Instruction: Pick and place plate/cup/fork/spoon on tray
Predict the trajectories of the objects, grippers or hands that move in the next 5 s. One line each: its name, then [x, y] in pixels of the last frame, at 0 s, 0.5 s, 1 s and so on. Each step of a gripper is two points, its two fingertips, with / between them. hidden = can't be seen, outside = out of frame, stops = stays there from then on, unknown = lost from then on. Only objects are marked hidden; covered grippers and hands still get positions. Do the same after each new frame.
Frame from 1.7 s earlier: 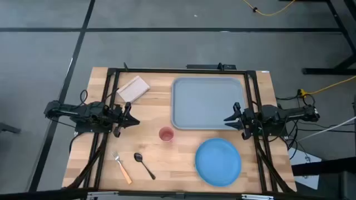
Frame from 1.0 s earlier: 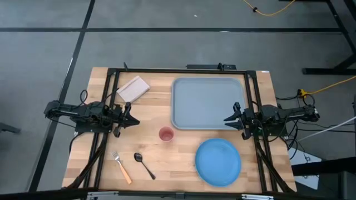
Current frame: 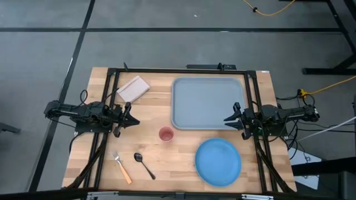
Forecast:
fork with orange handle: [122, 167] [122, 167] [122, 167] [122, 167] [122, 167] [122, 167] [122, 167] [122, 167] [122, 167] [128, 162] [138, 155]
robot's left gripper: [140, 123]/[140, 124] [140, 122]/[140, 123] [128, 113]/[127, 114] [134, 113]/[134, 114] [149, 130]/[148, 131] [148, 142]/[147, 142] [140, 156]/[140, 156] [121, 169]/[121, 169] [115, 172]/[115, 172] [130, 161]/[130, 161] [136, 154]/[136, 154]
robot's right gripper: [225, 124]/[224, 121] [225, 123]/[224, 119] [224, 115]/[224, 112] [225, 107]/[225, 104] stops

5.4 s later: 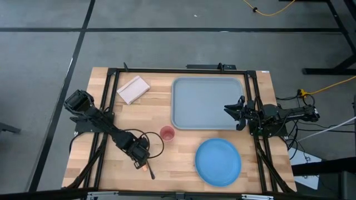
fork with orange handle: [139, 154] [151, 141] [164, 128] [167, 125] stops
black spoon: [147, 163] [157, 161] [166, 158] [168, 157] [168, 157] [168, 157] [168, 157] [168, 157] [168, 157] [168, 157] [165, 164]
pink cup: [167, 134] [179, 138] [190, 142] [191, 144] [190, 144] [190, 144] [190, 144] [190, 144] [189, 144] [185, 141] [182, 144]
robot's left gripper: [140, 151]/[140, 151] [156, 141]/[156, 142] [155, 142]/[155, 142] [163, 137]/[163, 137] [152, 133]/[152, 133] [152, 124]/[152, 124] stops
robot's right gripper: [224, 109]/[225, 106] [224, 109]/[225, 107] [224, 111]/[224, 108] [228, 112]/[227, 109] [218, 115]/[218, 111] [196, 127]/[195, 123] [202, 149]/[201, 145] [199, 150]/[198, 147] [198, 147]/[197, 144] [194, 141]/[193, 138] [191, 138]/[191, 138]

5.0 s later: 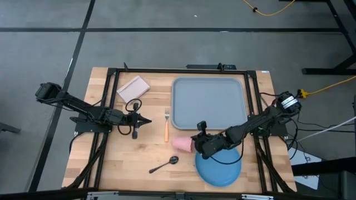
pink cup: [182, 144] [170, 97] [186, 77] [186, 89] stops
robot's right gripper: [191, 138]/[191, 138] [182, 91]/[182, 91] [194, 76]/[194, 76] [194, 86]/[194, 86] [196, 84]/[196, 84] [196, 86]/[196, 86] stops

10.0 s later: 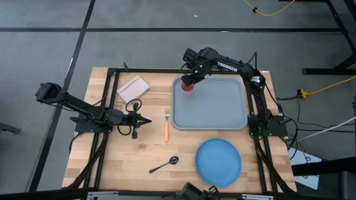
robot's right gripper: [193, 84]/[194, 84] [193, 83]/[194, 83] [191, 82]/[192, 81] [191, 81]/[192, 80] [191, 79]/[194, 78] [194, 85]/[197, 82] [198, 122]/[199, 118] [209, 139]/[210, 135] [221, 124]/[223, 120] [230, 136]/[232, 133] [229, 144]/[231, 142]

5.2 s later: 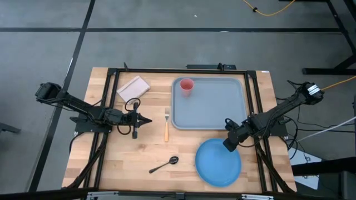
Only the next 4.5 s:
blue plate: [218, 162] [219, 161] [213, 166] [207, 166] [198, 131] [214, 104] [216, 100] [219, 102] stops
robot's right gripper: [229, 144]/[231, 142] [231, 146]/[234, 144] [221, 150]/[223, 149] [222, 152]/[222, 152] [213, 126]/[214, 126] [236, 100]/[236, 100] [238, 104]/[238, 104] [238, 107]/[239, 108] stops

